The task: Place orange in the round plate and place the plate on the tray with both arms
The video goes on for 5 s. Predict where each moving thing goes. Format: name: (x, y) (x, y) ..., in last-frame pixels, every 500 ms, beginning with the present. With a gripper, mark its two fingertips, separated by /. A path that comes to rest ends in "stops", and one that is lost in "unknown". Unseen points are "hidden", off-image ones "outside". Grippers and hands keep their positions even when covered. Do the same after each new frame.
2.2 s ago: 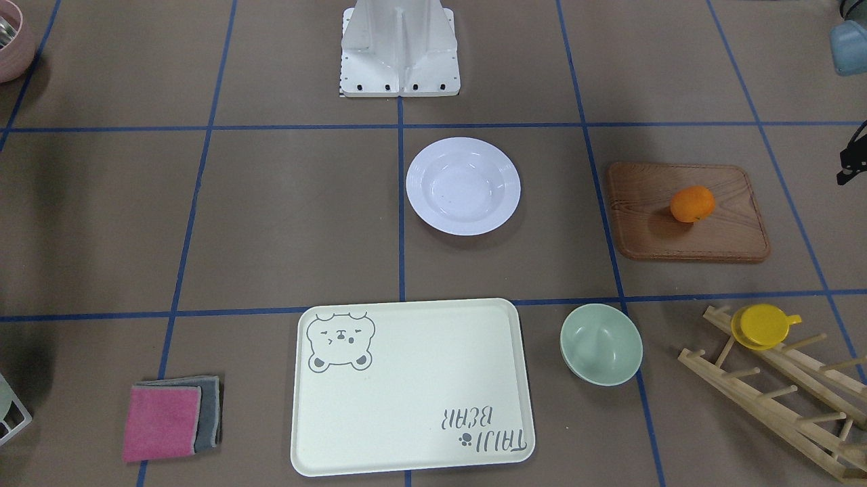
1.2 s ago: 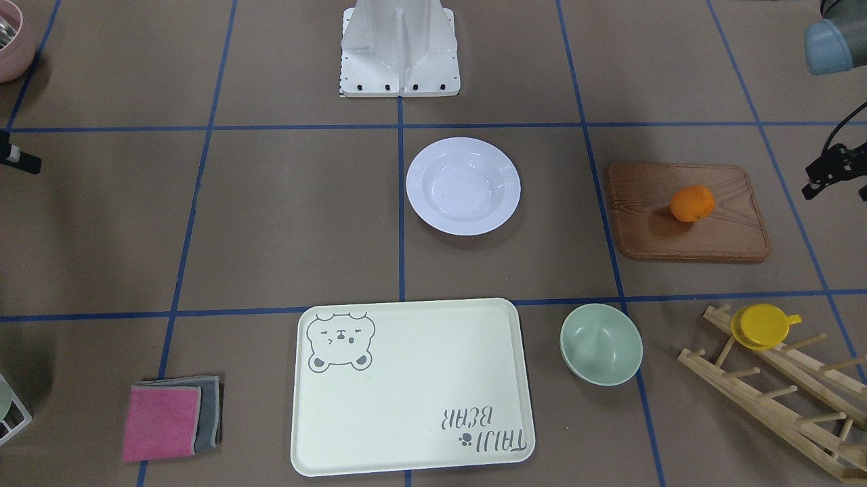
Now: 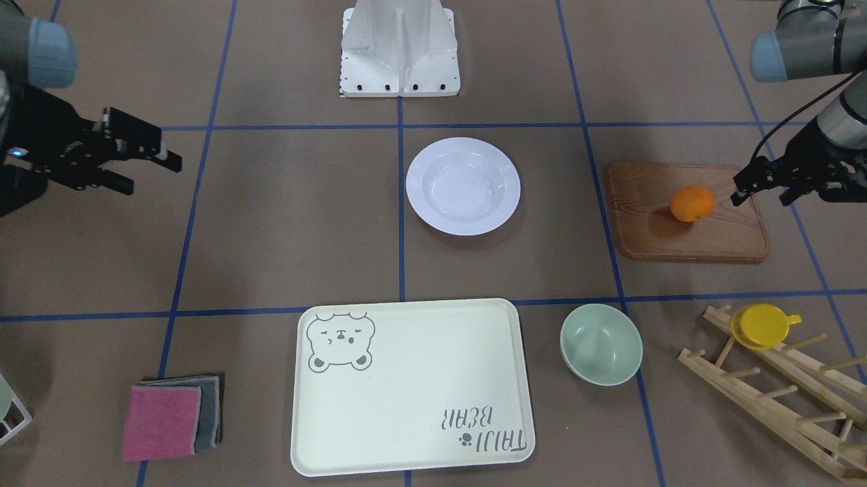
orange: (692, 204) (692, 204) (692, 204) (692, 204) (692, 204) (690, 204) (685, 204) (642, 205) (567, 202) (504, 181) (492, 174)
robot's left gripper: (781, 202)/(735, 201) (781, 203)/(735, 203) (752, 206)/(707, 208) (721, 206)/(678, 207) (719, 205)/(676, 208) (714, 205)/(672, 207) (705, 204)/(668, 206) (684, 205)/(650, 207) (585, 201)/(550, 205) (516, 177)/(482, 182) (507, 170)/(474, 174)
robot's right gripper: (181, 165)/(136, 188) (279, 168)/(238, 191) (353, 149)/(317, 173) (380, 142)/(348, 168) (389, 145)/(358, 171) (390, 147)/(359, 173) (400, 151)/(369, 177) (405, 164)/(378, 190) (416, 168)/(390, 194) (421, 164)/(396, 186) (423, 164)/(399, 184)

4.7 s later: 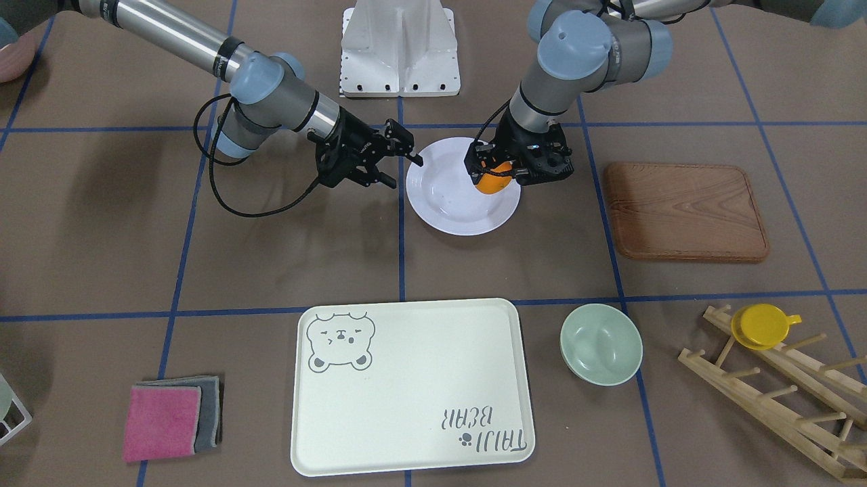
orange: (494, 176) (491, 173) (487, 170) (483, 168) (480, 165) (481, 173) (488, 200) (483, 232) (489, 258) (502, 279) (472, 351)
white round plate: (463, 185) (468, 186) (473, 186) (477, 186) (480, 183) (479, 186) (471, 199) (461, 218) (465, 240) (475, 260) (452, 326)
robot's left gripper: (512, 174)/(478, 179) (506, 168)/(472, 173) (504, 167)/(471, 172) (502, 166)/(469, 171) (506, 163)/(465, 167) (521, 147)/(477, 150) (555, 114)/(507, 114) (604, 114)/(554, 112) (623, 119)/(571, 117) (647, 128)/(595, 125) (688, 148)/(633, 144)
robot's right gripper: (420, 164)/(396, 185) (426, 164)/(404, 182) (428, 168)/(413, 182) (437, 174)/(424, 184) (433, 177)/(429, 181) (432, 177)/(428, 180) (424, 183)/(421, 185) (418, 201)/(416, 202) (424, 204)/(423, 204) (426, 226)/(425, 226) (409, 284)/(409, 284)

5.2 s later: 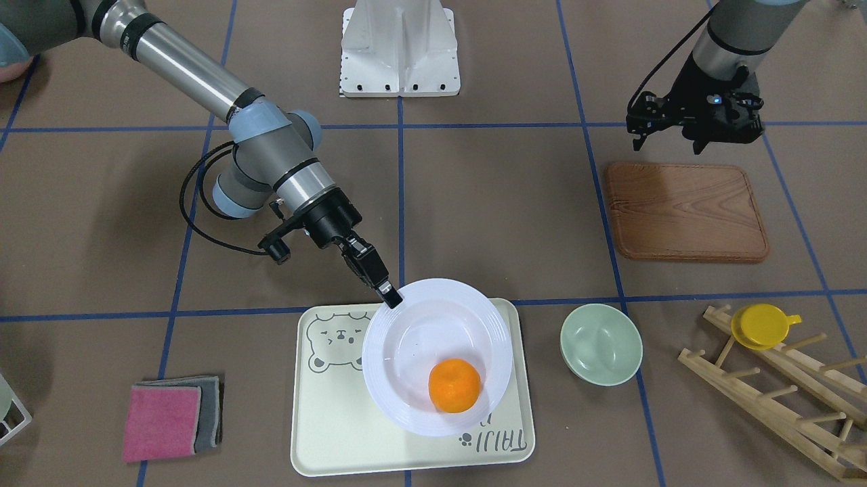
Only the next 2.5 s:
orange: (454, 386) (441, 392) (427, 399) (413, 384) (398, 368) (393, 363)
white round plate: (438, 357) (425, 366) (412, 374) stops
robot's left gripper: (692, 150)/(637, 147) (694, 151)/(639, 148) (696, 152)/(641, 148) (707, 157)/(652, 152) (770, 171)/(710, 160) (835, 165)/(772, 154)
robot's right gripper: (399, 304)/(399, 304) (385, 325)/(382, 324) (396, 323)/(378, 319) (377, 303)/(338, 304) (262, 289)/(211, 298) (76, 250)/(8, 263)

